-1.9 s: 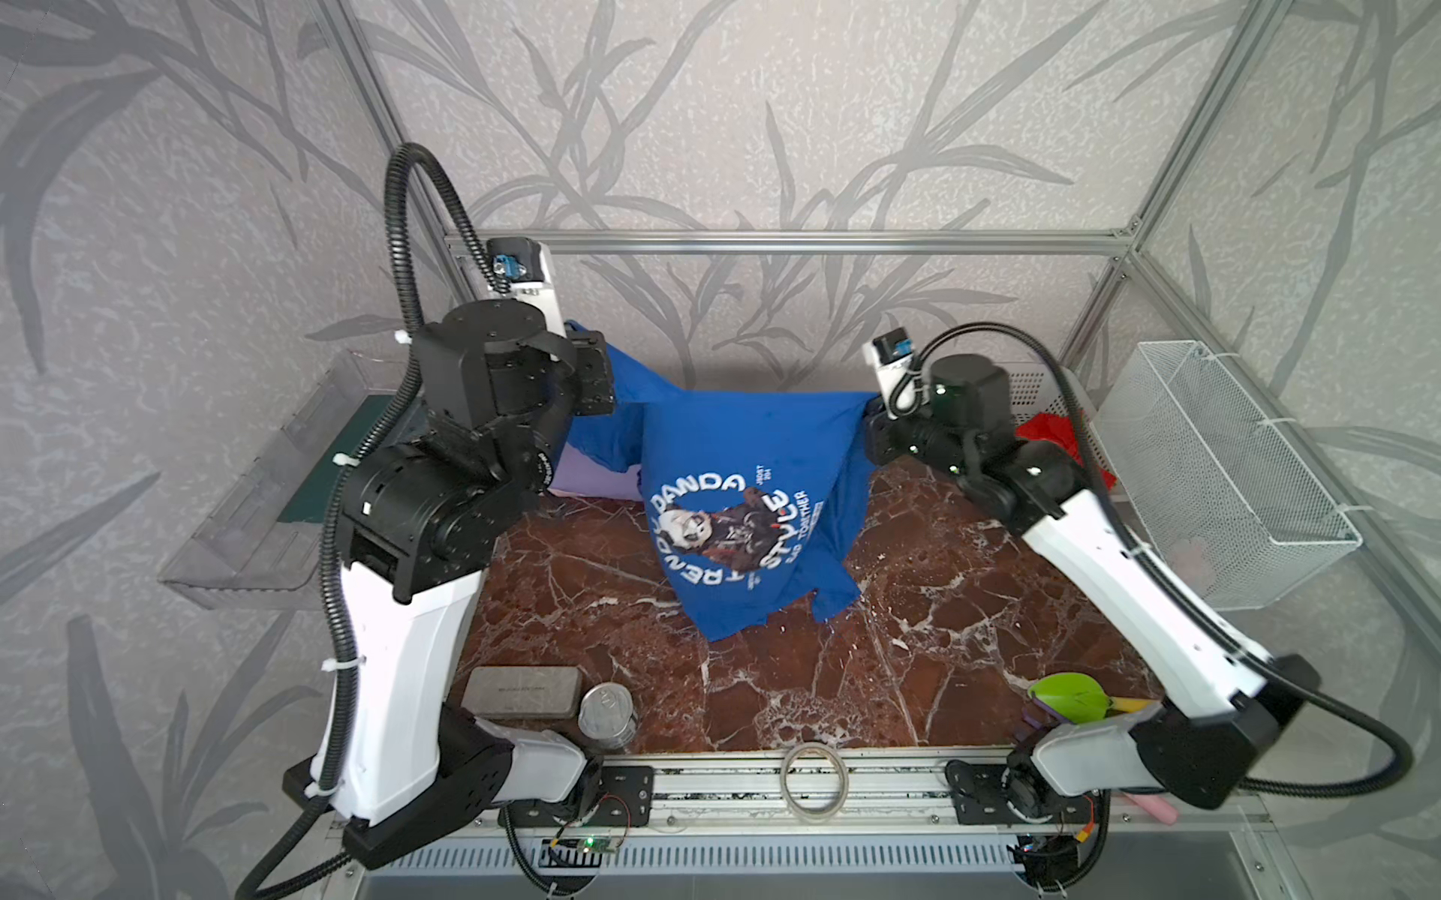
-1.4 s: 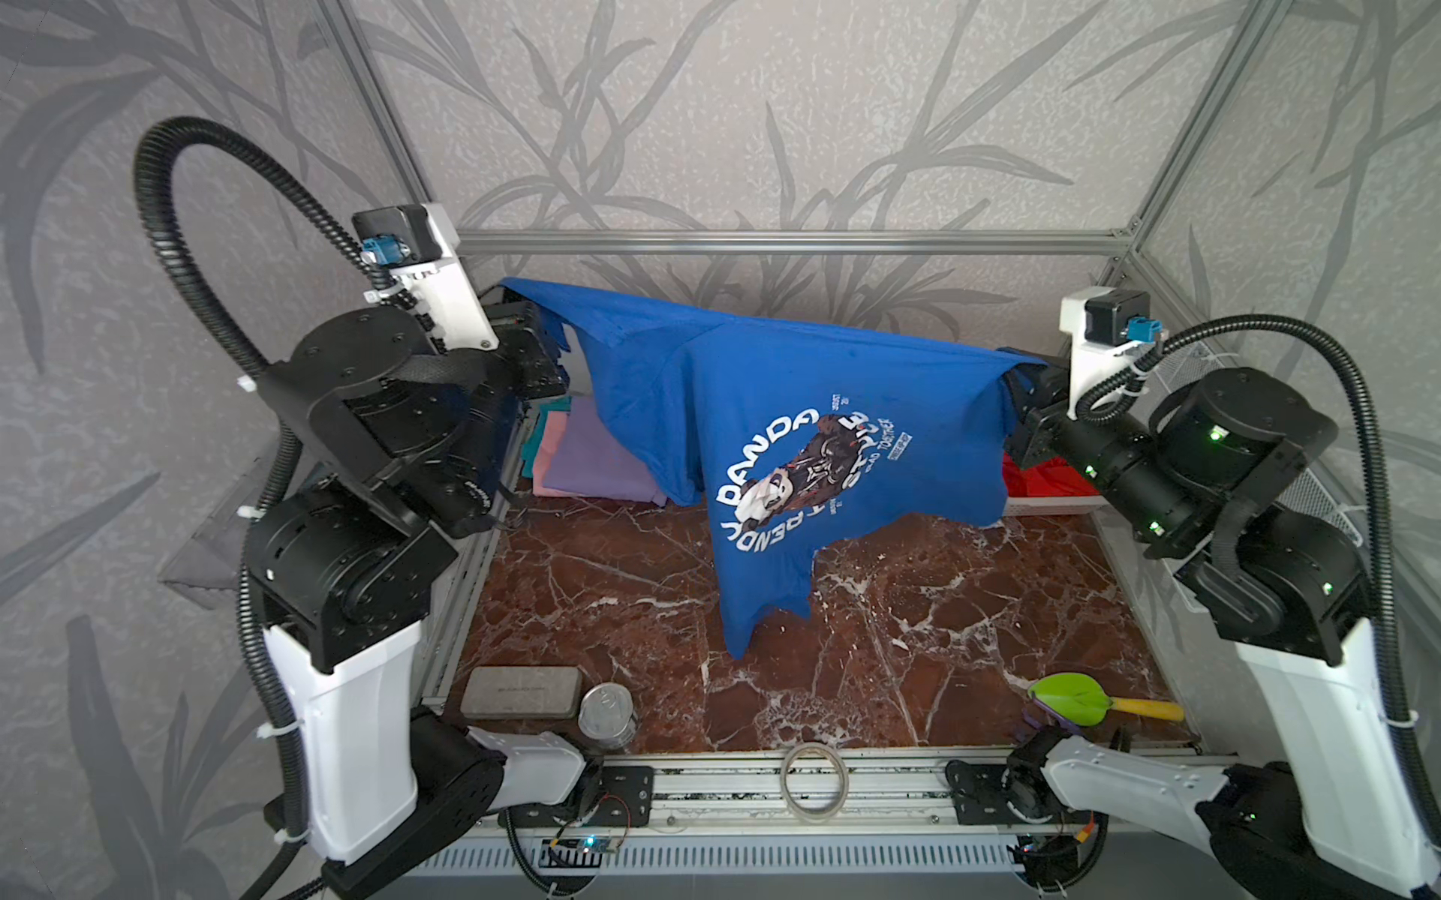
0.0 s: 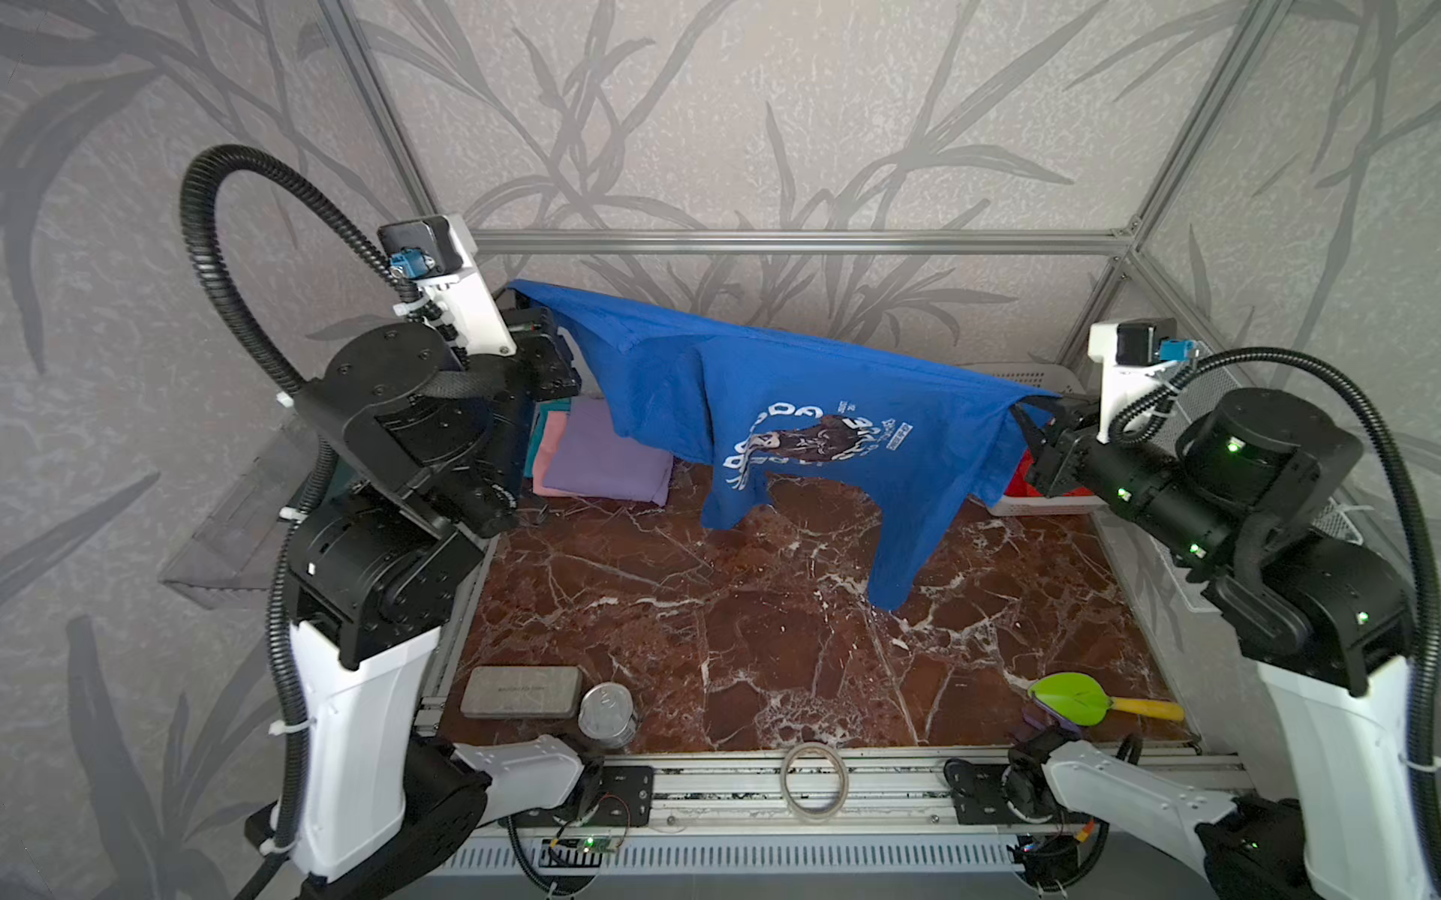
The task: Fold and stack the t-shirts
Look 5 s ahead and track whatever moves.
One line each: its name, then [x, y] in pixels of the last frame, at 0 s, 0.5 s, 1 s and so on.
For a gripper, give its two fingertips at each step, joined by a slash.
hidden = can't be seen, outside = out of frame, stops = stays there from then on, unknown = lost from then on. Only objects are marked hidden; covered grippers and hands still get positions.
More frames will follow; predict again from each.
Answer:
blue panda t-shirt: [790, 418] [796, 498] [780, 546] [779, 565] stops
robot's left gripper: [514, 286]/[515, 286] [574, 239]/[574, 239] [694, 364]/[694, 364] [679, 364]/[701, 368] [688, 434]/[704, 433] [665, 516]/[678, 514] [652, 536]/[660, 534] stops
robot's right gripper: [1014, 392]/[1014, 392] [965, 379]/[965, 379] [890, 445]/[900, 444] [878, 400]/[896, 399] [895, 497]/[904, 497] [885, 492]/[893, 491] [913, 424]/[926, 425] [897, 454]/[904, 454] [904, 496]/[904, 496] [936, 462]/[936, 462] [915, 453]/[916, 453]

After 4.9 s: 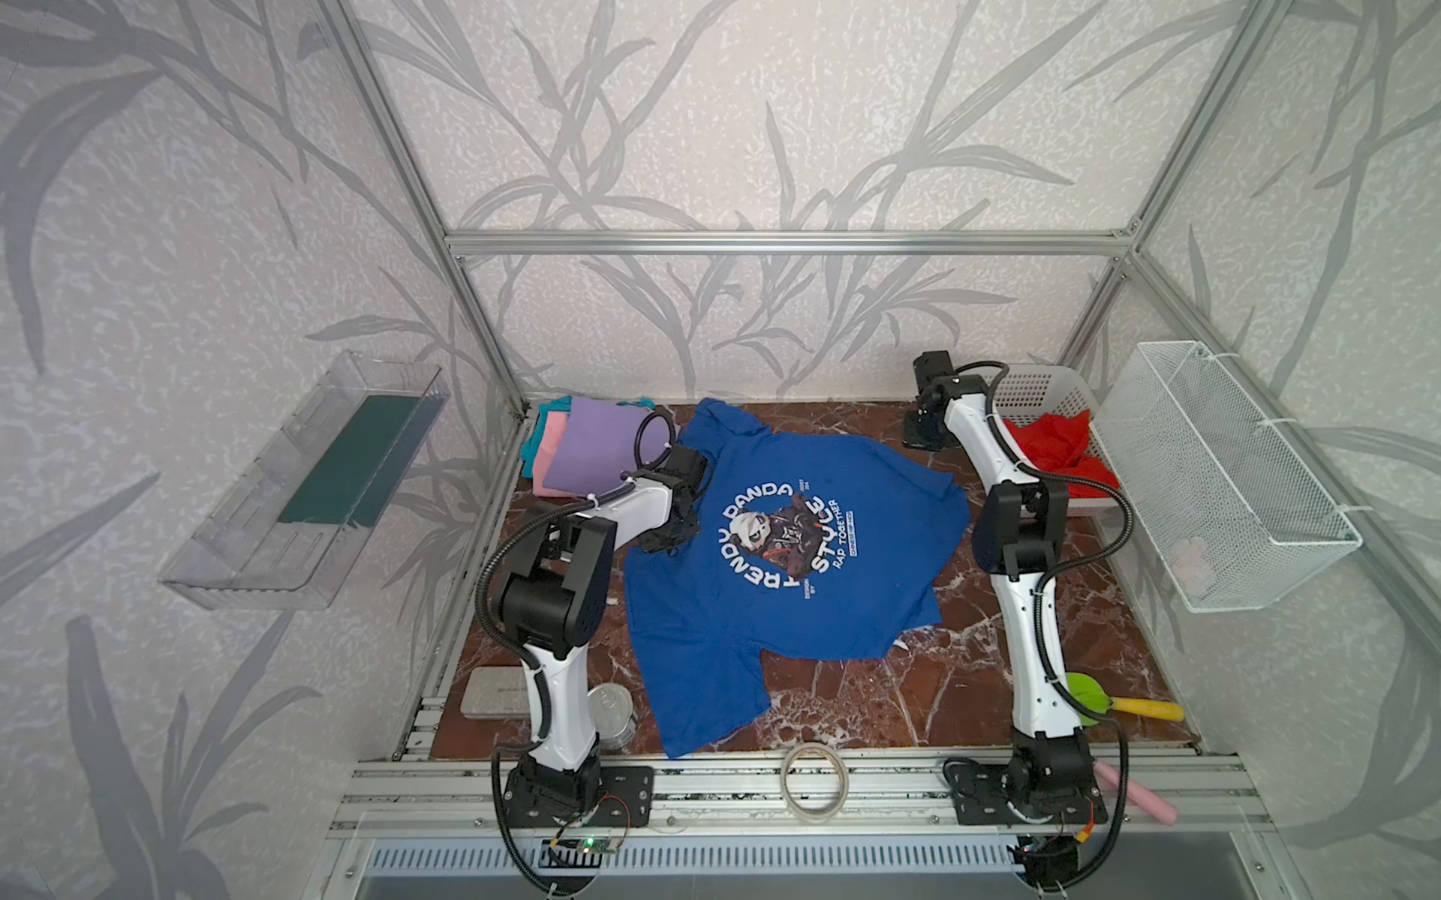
robot's left gripper: [660, 538]/[667, 536] [697, 514]/[714, 510] [734, 538]/[746, 536] [673, 542]/[683, 538] [674, 542]/[684, 539] [674, 542]/[684, 538] [677, 542]/[686, 538] [700, 527]/[713, 523] [678, 552]/[692, 547] [662, 571]/[677, 566] [670, 573]/[688, 567]
robot's right gripper: [923, 444]/[923, 444] [914, 475]/[919, 475] [928, 480]/[944, 480] [916, 474]/[938, 475] [896, 476]/[920, 482] [910, 466]/[911, 466] [922, 415]/[948, 417] [899, 506]/[926, 506] [896, 626]/[923, 628] [908, 620]/[909, 620] [991, 625]/[994, 626]

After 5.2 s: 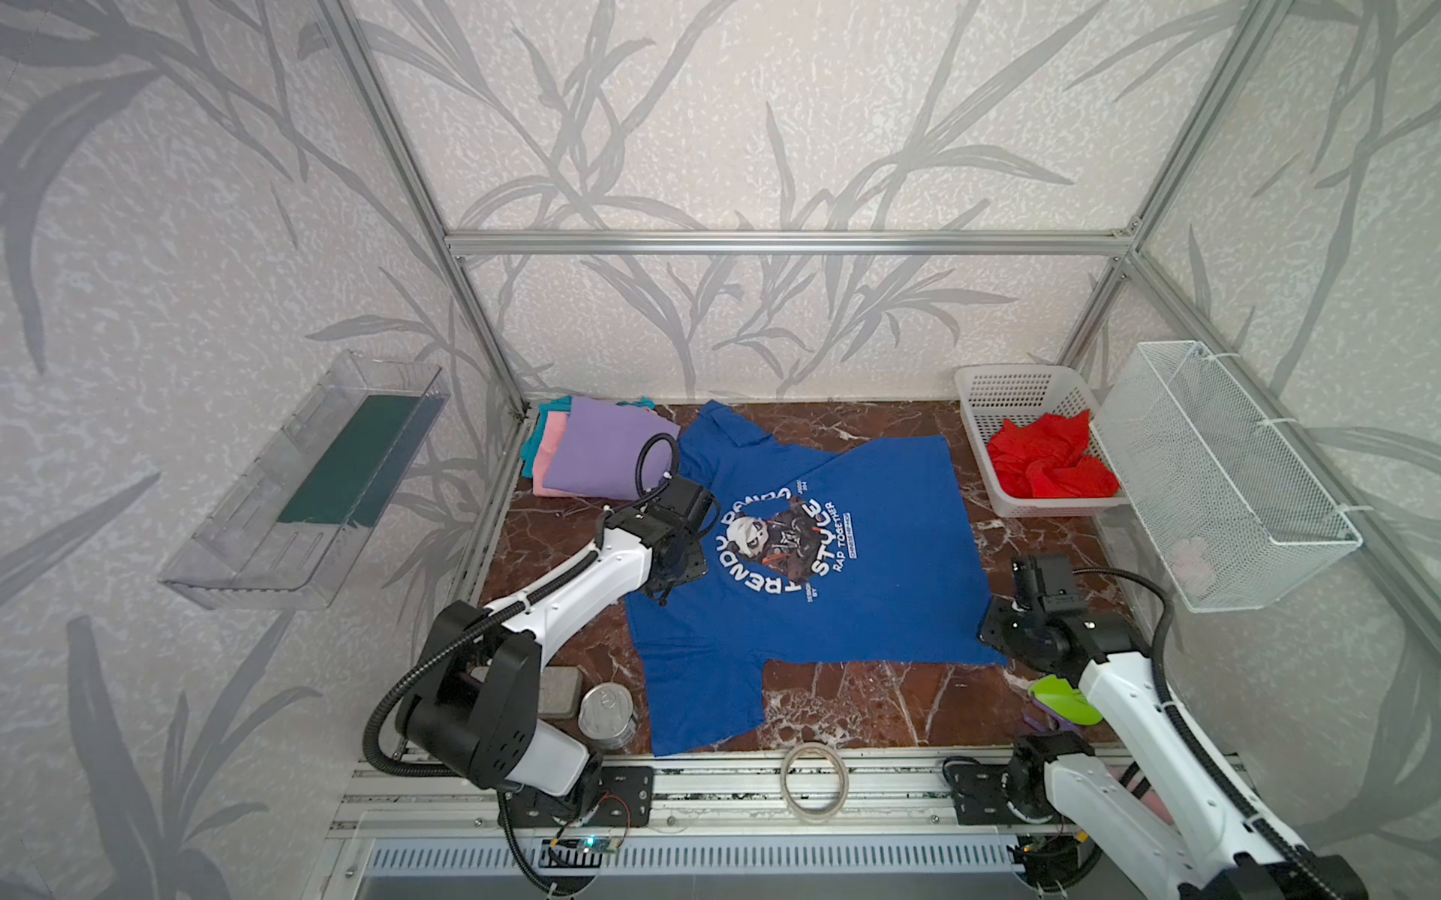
robot's left gripper: [664, 573]/[684, 566] [681, 454]/[694, 448] [710, 428]/[736, 421] [703, 422]/[731, 409] [720, 422]/[742, 408] [728, 416]/[728, 416] [728, 404]/[728, 404] [727, 392]/[727, 392] [728, 415]/[728, 415] [721, 453]/[721, 453] [706, 515]/[707, 515]
robot's right gripper: [982, 624]/[1010, 638] [872, 499]/[880, 498] [910, 459]/[917, 460] [908, 441]/[927, 443] [910, 446]/[932, 448] [910, 446]/[936, 448] [905, 439]/[940, 443] [898, 440]/[932, 443] [896, 434]/[929, 445] [891, 439]/[924, 454] [914, 463]/[949, 481]

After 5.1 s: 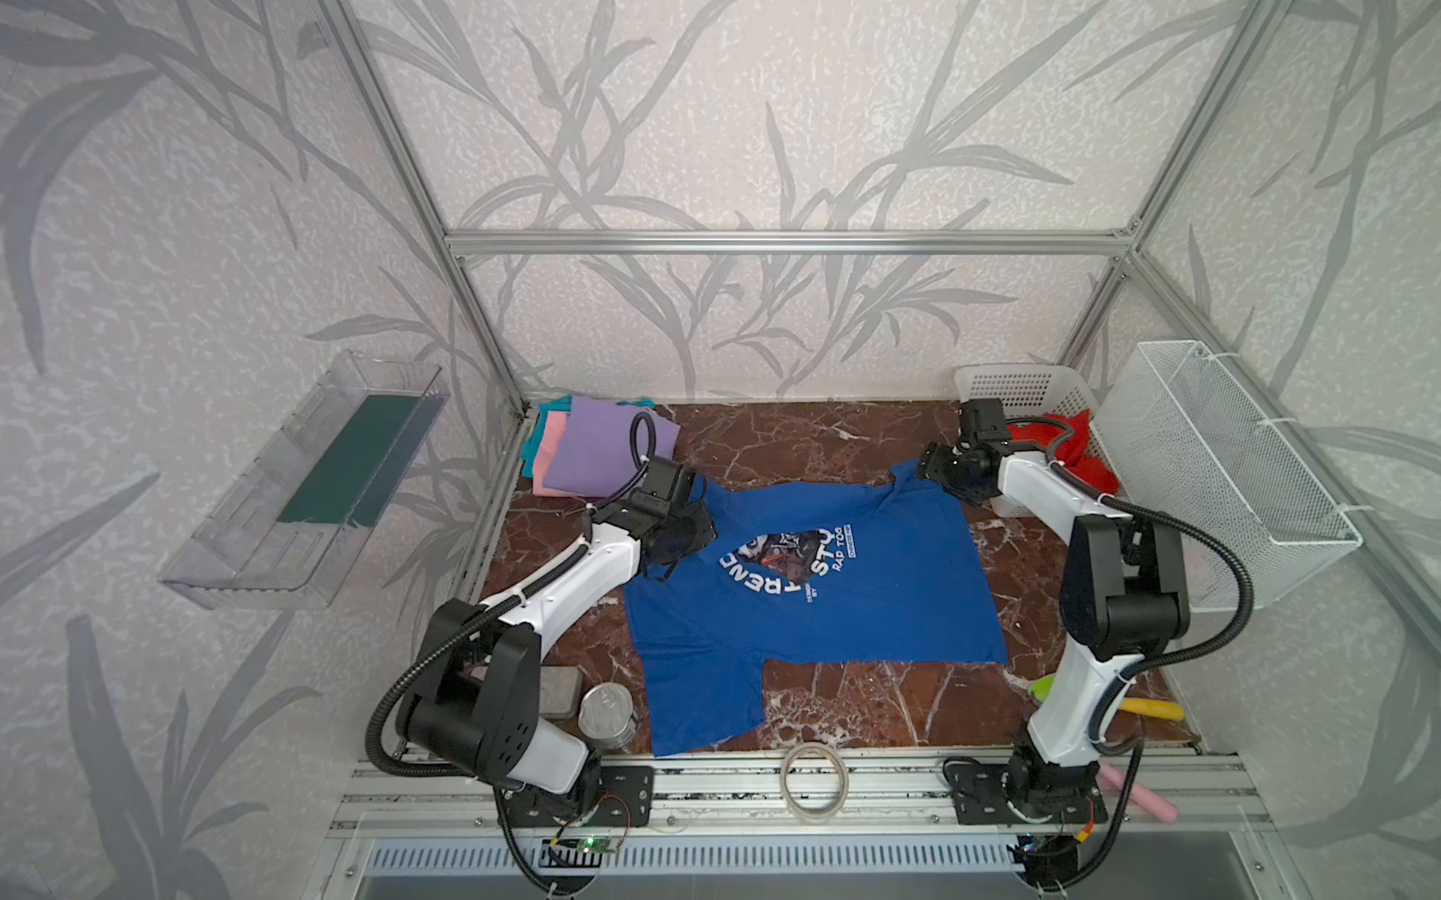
blue panda t-shirt: [797, 589] [797, 592] [797, 594] [802, 587] [802, 590] [802, 592] [808, 588] [818, 583] stops
robot's left gripper: [701, 532]/[701, 532] [705, 569]/[705, 569] [709, 569]/[709, 569] [710, 568]/[710, 568] [710, 568]/[716, 565] [681, 506]/[706, 496] [682, 521]/[703, 513] [675, 490]/[697, 479] [704, 496]/[717, 488] [709, 497]/[709, 497] [689, 497]/[689, 497]
robot's right gripper: [916, 469]/[952, 487] [895, 473]/[924, 486] [895, 479]/[911, 484] [945, 459]/[950, 461] [940, 514]/[961, 527] [893, 480]/[909, 483] [879, 499]/[897, 502] [915, 490]/[933, 498] [898, 492]/[916, 499] stops

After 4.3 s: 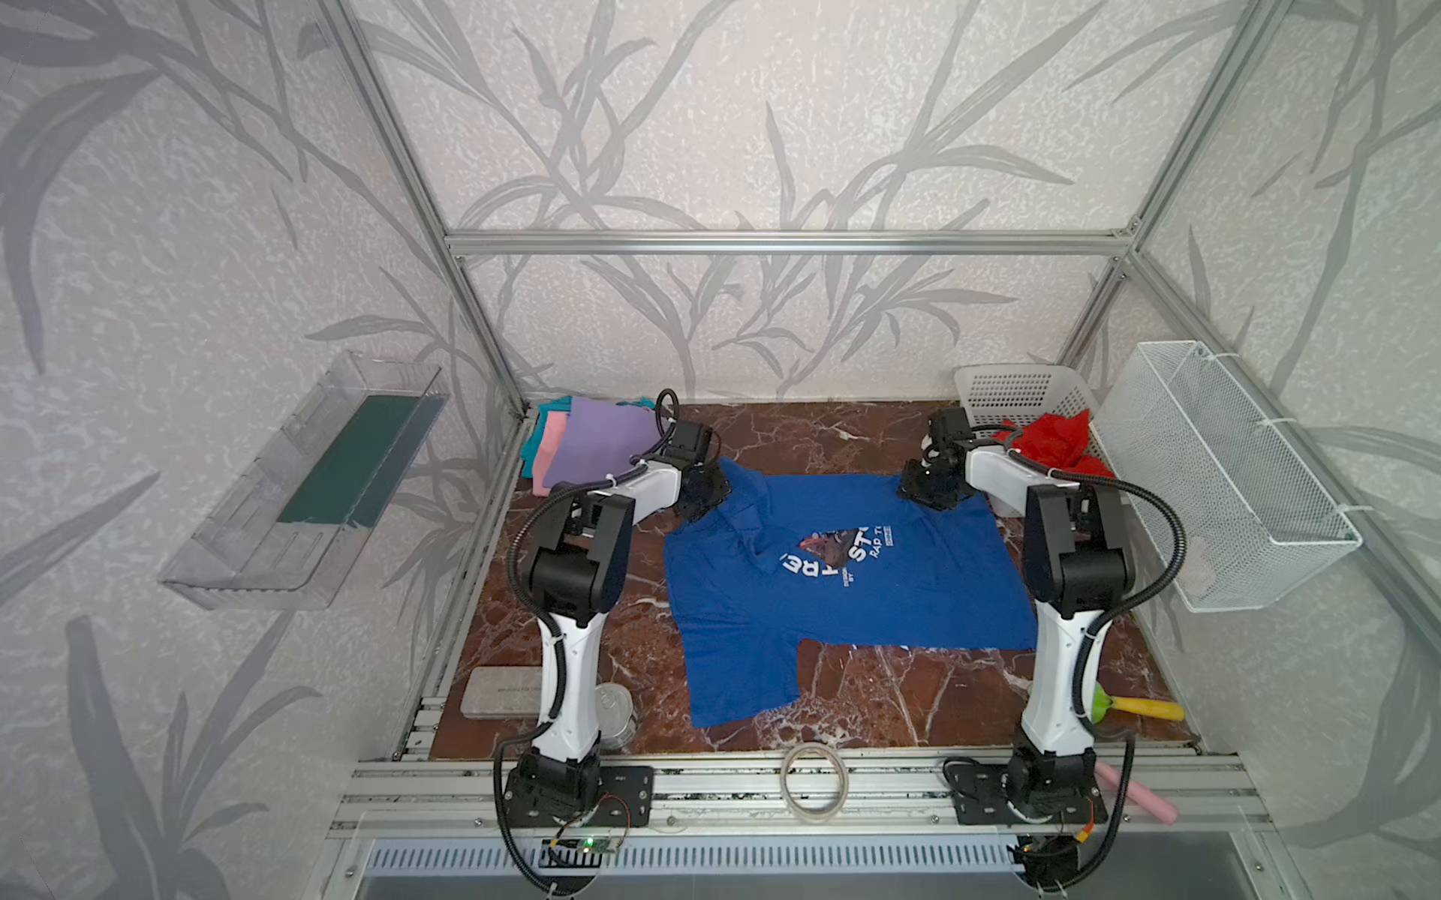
robot's left gripper: [718, 496]/[718, 496] [686, 490]/[686, 489] [695, 527]/[695, 527] [665, 511]/[673, 508] [693, 471]/[706, 464] [689, 481]/[690, 481] [678, 475]/[678, 475] [677, 475]/[680, 473] [667, 477]/[677, 472] [677, 505]/[686, 500] [673, 510]/[673, 510]
robot's right gripper: [898, 492]/[917, 499] [893, 494]/[911, 500] [889, 494]/[908, 500] [865, 503]/[890, 503] [755, 549]/[775, 533] [738, 560]/[742, 556] [764, 576]/[764, 576] [767, 607]/[783, 589] [751, 535]/[761, 527] [768, 493]/[775, 491] [790, 476]/[797, 475]

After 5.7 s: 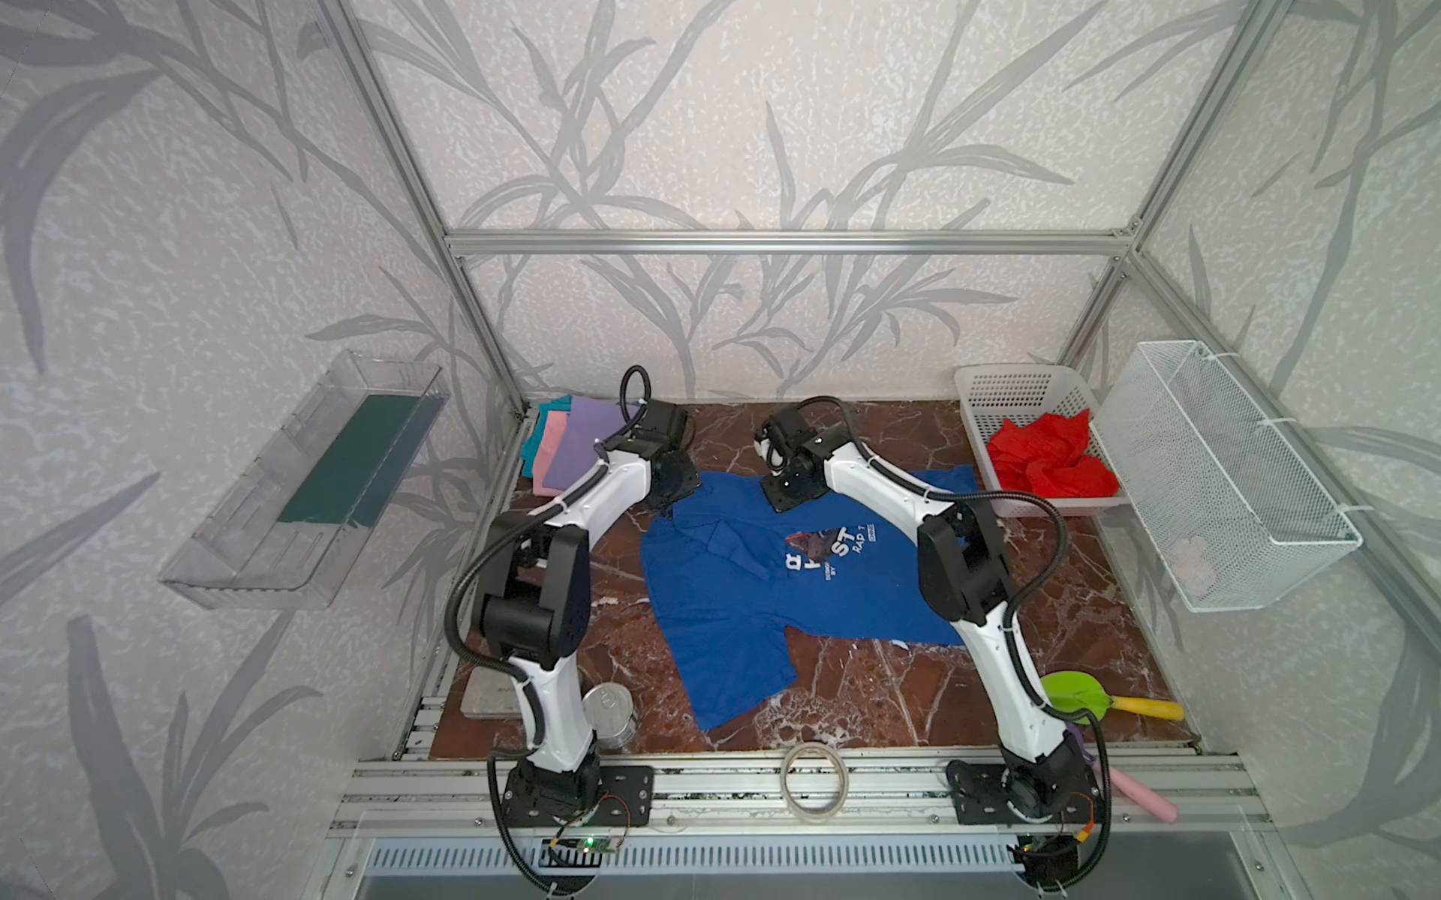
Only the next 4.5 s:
robot's left gripper: [673, 492]/[681, 488] [641, 555]/[645, 552] [609, 577]/[614, 574] [613, 581]/[616, 579] [614, 581]/[617, 579] [616, 583]/[620, 579] [625, 588]/[630, 584] stops
robot's right gripper: [773, 499]/[780, 496] [715, 530]/[722, 522] [707, 552]/[717, 540] [714, 550]/[716, 547] [717, 565]/[720, 560] [721, 630]/[725, 623] [694, 571]/[698, 564] [697, 581]/[706, 569] stops

